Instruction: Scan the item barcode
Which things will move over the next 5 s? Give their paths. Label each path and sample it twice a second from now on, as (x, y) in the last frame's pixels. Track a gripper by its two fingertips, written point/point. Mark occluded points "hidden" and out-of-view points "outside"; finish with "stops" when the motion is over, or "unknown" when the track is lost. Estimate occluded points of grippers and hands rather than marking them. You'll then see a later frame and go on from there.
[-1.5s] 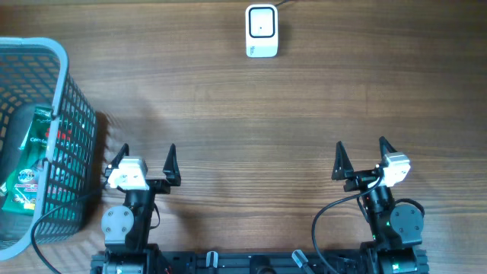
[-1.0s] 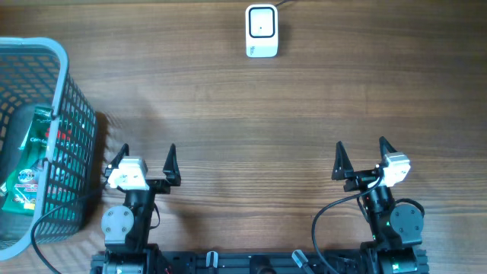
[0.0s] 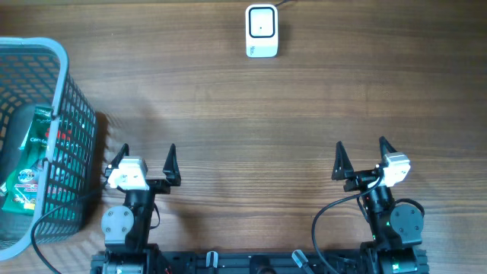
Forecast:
green 3M gloves package: (37, 161) (37, 161) (37, 161) (37, 161) (37, 161) (37, 161) (37, 158) (28, 136) (83, 117) (168, 112) (274, 124)
robot's left gripper: (127, 144)/(170, 145) (141, 137)/(183, 146) (130, 103)/(177, 112) (43, 91)/(93, 58) outside (0, 223)/(10, 175) (28, 224)/(37, 182) (50, 170)/(50, 170) (39, 118)/(39, 118) (135, 145)/(135, 145) (250, 126)/(250, 127)

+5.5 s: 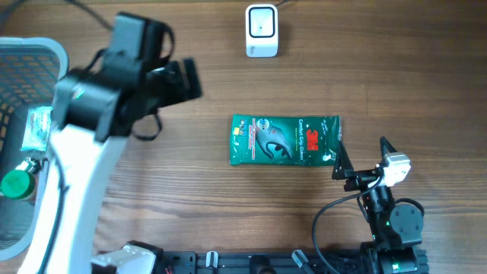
small jar with green lid: (19, 185) (19, 185) (19, 185) hidden hidden (70, 110) (181, 129) (208, 132) stops
robot's left gripper: (158, 88)/(205, 80) outside (9, 203)/(14, 162) (16, 200)/(21, 161) (23, 203)/(28, 181) (27, 133)/(30, 106) (198, 130)/(218, 121) (187, 105)/(226, 94) outside (28, 155)/(34, 118) (39, 135)/(44, 115)

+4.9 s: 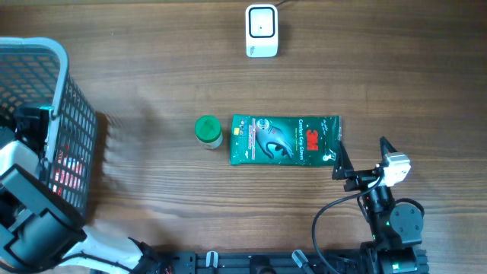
light teal wipes packet: (38, 128) (16, 100) (151, 129) (251, 156) (258, 157) (263, 158) stops
slim green and white gum pack: hidden (17, 171) (17, 171) (17, 171) (17, 171) (17, 171) hidden hidden hidden hidden (304, 148)
robot's left gripper: (31, 144)/(38, 110) (25, 111)/(25, 111) (170, 126)/(170, 126) (253, 151)/(260, 152) (21, 83)/(60, 41) outside (27, 187)/(15, 155) (24, 180)/(23, 173) (26, 64)/(27, 54) (289, 118)/(298, 115) (217, 57)/(263, 37)

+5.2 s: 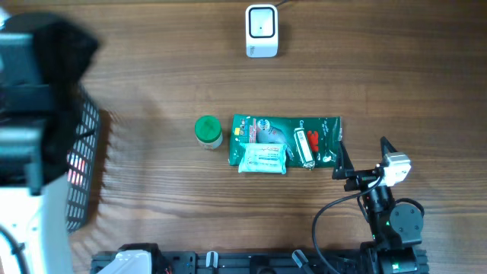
small red and white box: (73, 167) (73, 167) (72, 167) (80, 135) (118, 116) (156, 126) stops
red Nescafe stick sachet: hidden (62, 168) (62, 168) (62, 168) (62, 168) (62, 168) (62, 168) (63, 167) (65, 163) (47, 148) (36, 156)
robot's left gripper: (52, 56)/(92, 13) (29, 178)/(32, 135) (75, 185)/(78, 172) (11, 145)/(14, 126) (147, 161)/(155, 146) (147, 125)/(172, 88) outside (14, 179)/(13, 139) (58, 188)/(50, 155) (14, 147)/(14, 147) (5, 114)/(5, 111)

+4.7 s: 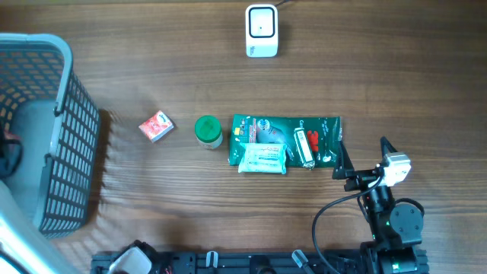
red Nescafe stick sachet: (6, 135) (62, 174) (62, 174) (62, 174) (25, 134) (84, 148) (166, 175) (247, 203) stops
robot's left gripper: outside outside (56, 192)/(47, 159) (51, 186)/(51, 186) outside (192, 109)/(192, 109) (245, 145)/(245, 145) outside (28, 5)/outside outside outside
robot's right gripper: (340, 142)/(380, 138) (340, 142)/(380, 138) (340, 142)/(380, 138) (340, 142)/(380, 138) (340, 142)/(380, 138) (340, 142)/(380, 138) (340, 142)/(380, 138) (340, 142)/(380, 138) (340, 142)/(380, 138) (341, 142)/(376, 140) (317, 151)/(329, 159)

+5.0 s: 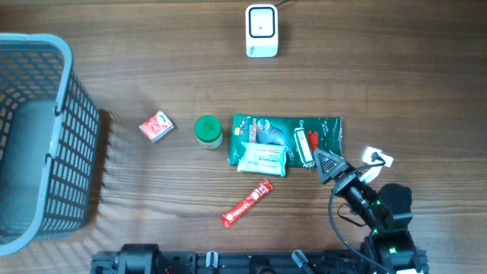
light teal wipes packet: (263, 158) (263, 158) (263, 158) (263, 158) (263, 158) (263, 158) (256, 158) (261, 148) (266, 137) (285, 116) (302, 100)
robot's left gripper: outside outside outside (116, 147)/(166, 154) (134, 159)/(176, 164) (136, 163)/(178, 168) stops
robot's right gripper: (317, 151)/(329, 159) (321, 149)/(348, 165) (324, 139)/(347, 161) (319, 155)/(344, 181) (301, 152)/(321, 178) (271, 148)/(304, 154) (270, 160)/(276, 160) (263, 161)/(264, 161) (267, 165)/(267, 167) (298, 131)/(298, 133) (318, 93)/(317, 94)

